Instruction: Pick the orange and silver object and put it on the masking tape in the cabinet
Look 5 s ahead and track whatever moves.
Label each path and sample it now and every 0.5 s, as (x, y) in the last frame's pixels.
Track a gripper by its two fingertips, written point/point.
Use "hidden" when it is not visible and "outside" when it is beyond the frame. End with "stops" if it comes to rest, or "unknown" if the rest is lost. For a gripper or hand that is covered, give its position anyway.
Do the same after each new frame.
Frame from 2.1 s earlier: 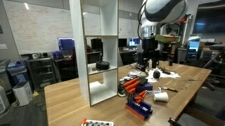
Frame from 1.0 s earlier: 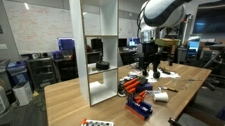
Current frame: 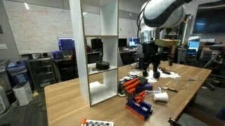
gripper: (155, 73)/(145, 76) (152, 72)/(143, 76) (148, 73)/(139, 77) (138, 70)/(132, 74) (124, 66)/(117, 72) (127, 89)/(125, 96) (130, 104)/(131, 112) (122, 107)/(122, 116) (114, 108)/(112, 118) (109, 116)/outside (106, 123)/outside

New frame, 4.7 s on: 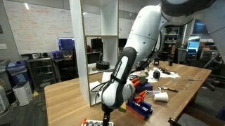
orange and silver T-handle hex key: (92, 123) (92, 123) (92, 123) (92, 123) (92, 122) (90, 114) (89, 103) (94, 82) (101, 64) (101, 58) (101, 53)
gripper: (108, 120)/outside (104, 123)/outside (102, 123)/outside (104, 122)/outside (104, 122)/(103, 125) (103, 121)/(103, 123) (100, 107)/(99, 108) (105, 87)/(105, 88) (116, 65)/(116, 66) (116, 54)/(116, 55) (112, 57)/(111, 58)

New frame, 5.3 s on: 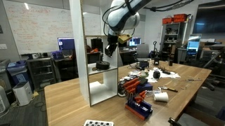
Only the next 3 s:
orange and silver T-handle hex key: (100, 53) (100, 55) (100, 58) (100, 61) (99, 63) stops
gripper: (110, 57)/(110, 58) (111, 59)/(110, 60) (110, 61)/(109, 62) (111, 60)/(107, 62) (117, 59)/(110, 63) (131, 55)/(124, 59) (142, 46)/(133, 48)

